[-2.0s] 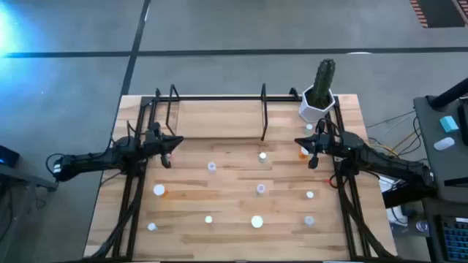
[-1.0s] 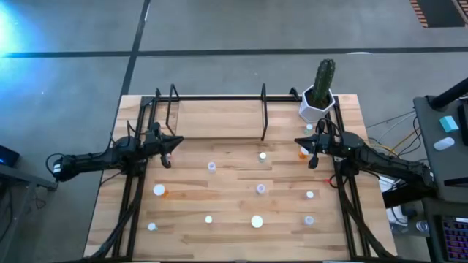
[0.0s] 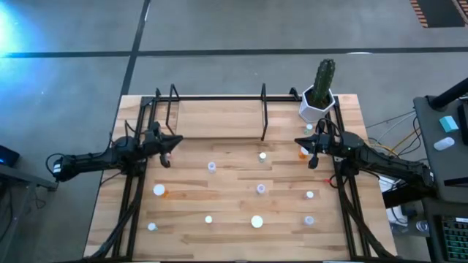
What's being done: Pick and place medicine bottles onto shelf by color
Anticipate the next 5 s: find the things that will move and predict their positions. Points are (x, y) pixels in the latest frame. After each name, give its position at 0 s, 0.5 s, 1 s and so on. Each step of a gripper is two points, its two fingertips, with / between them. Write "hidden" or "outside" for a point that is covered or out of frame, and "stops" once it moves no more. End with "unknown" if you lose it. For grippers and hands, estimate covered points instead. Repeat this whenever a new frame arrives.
purple bottle with white cap: (211, 167) (211, 167) (211, 167) (211, 167) (211, 167) hidden hidden hidden hidden (214, 135) (203, 108)
robot's left gripper: (185, 139)/(185, 139) (178, 136)/(178, 136) (202, 141)/(202, 141) (215, 148)/(215, 149) (215, 162)/(213, 170) (216, 166)/(215, 178) (213, 160)/(213, 171) (212, 162)/(211, 171) (218, 161)/(218, 167) (214, 124)/(216, 130) (199, 104)/(203, 109)
robot's right gripper: (294, 141)/(294, 141) (294, 141)/(294, 141) (294, 142)/(294, 142) (293, 141)/(293, 141) (293, 141)/(293, 141) (293, 142)/(293, 142) (293, 141)/(293, 141) (293, 142)/(293, 142) (293, 141)/(293, 141) (294, 136)/(294, 136) (301, 128)/(301, 128)

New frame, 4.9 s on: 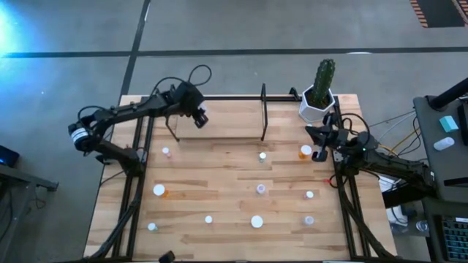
robot's left gripper: (201, 106)/(204, 110) (198, 105)/(201, 109) (195, 101)/(198, 105) (196, 102)/(199, 106) (197, 103)/(200, 107) (197, 98)/(203, 105) (211, 121)/(210, 128) (202, 158)/(202, 158) stops
robot's right gripper: (301, 128)/(301, 128) (300, 128)/(300, 128) (300, 128)/(300, 128) (300, 128)/(300, 128) (300, 128)/(300, 128) (300, 128)/(300, 128) (299, 133)/(299, 133) (297, 137)/(297, 137) (293, 139)/(296, 134) (295, 148)/(304, 139) (301, 153)/(311, 144)

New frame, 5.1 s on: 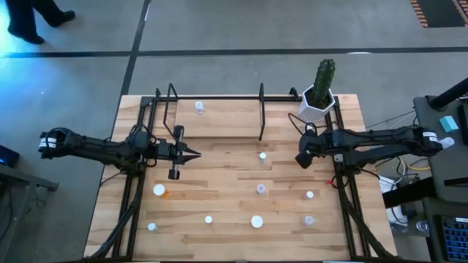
orange bottle with white cap: hidden hidden (282, 147) (245, 134) (228, 124) (224, 117) (220, 109) stops
robot's left gripper: (201, 155)/(201, 155) (201, 154)/(201, 154) (201, 153)/(201, 153) (201, 153)/(201, 153) (201, 153)/(201, 153) (201, 153)/(201, 153) (201, 153)/(201, 153) (201, 153)/(201, 153) (201, 153)/(201, 153) (202, 153)/(202, 154) (220, 158)/(220, 158)
robot's right gripper: (302, 154)/(311, 145) (303, 154)/(308, 149) (286, 160)/(290, 152) (243, 149)/(245, 139) (223, 113)/(228, 105) (220, 111)/(224, 104) (217, 108)/(221, 101) (218, 109)/(223, 101) (220, 106)/(226, 95) (237, 114)/(237, 113) (257, 148)/(257, 148)

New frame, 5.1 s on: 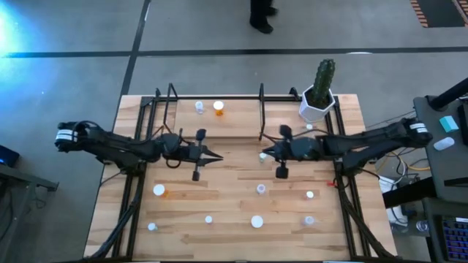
small green bottle with white cap: (263, 157) (263, 157) (263, 157) (263, 157) (263, 157) (263, 157) (263, 157) (262, 157) (252, 142) (235, 116) (236, 111)
robot's left gripper: (224, 158)/(224, 158) (239, 160)/(239, 162) (256, 157)/(257, 165) (260, 150)/(261, 161) (260, 149)/(261, 160) (262, 148)/(264, 159) (264, 150)/(266, 159) (265, 153)/(265, 157) (255, 142)/(255, 146) (235, 109)/(238, 112) (236, 107)/(239, 110)
robot's right gripper: (263, 150)/(263, 150) (273, 160)/(273, 157) (271, 160)/(271, 160) stops

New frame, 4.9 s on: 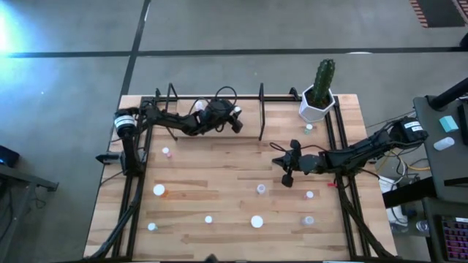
robot's left gripper: (237, 107)/(240, 110) (234, 106)/(237, 109) (234, 106)/(237, 109) (233, 106)/(238, 110) (235, 104)/(240, 110) (236, 107)/(240, 113) (228, 155)/(228, 155) (224, 159)/(224, 159) (219, 170)/(219, 171) (219, 175)/(219, 175) (219, 175)/(219, 175)
robot's right gripper: (272, 161)/(272, 161) (272, 161)/(272, 161) (272, 161)/(272, 161) (272, 161)/(272, 161) (272, 161)/(272, 161) (272, 161)/(272, 161) (266, 183)/(266, 181) (256, 219)/(252, 206) (243, 227)/(238, 213) (258, 234)/(251, 217) (258, 231)/(252, 216)

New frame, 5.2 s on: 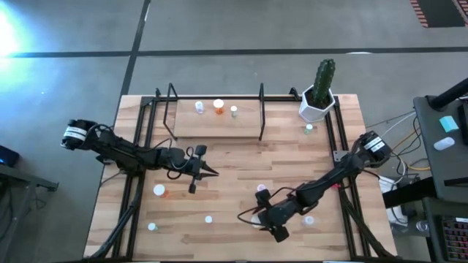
large white bottle: (257, 221) (256, 221) (251, 181) (247, 141) (242, 102) (237, 120) hidden hidden hidden hidden (241, 123)
robot's left gripper: (219, 175)/(219, 175) (217, 170)/(217, 170) (210, 162)/(210, 163) stops
robot's right gripper: (259, 230)/(253, 216) (256, 229)/(252, 219) (238, 194)/(237, 183) (232, 116)/(237, 108) (238, 101)/(246, 96) (234, 121)/(239, 114) (230, 123)/(237, 118) (233, 121)/(242, 114) (237, 115)/(245, 107) (237, 132)/(237, 132) (238, 125)/(238, 125)

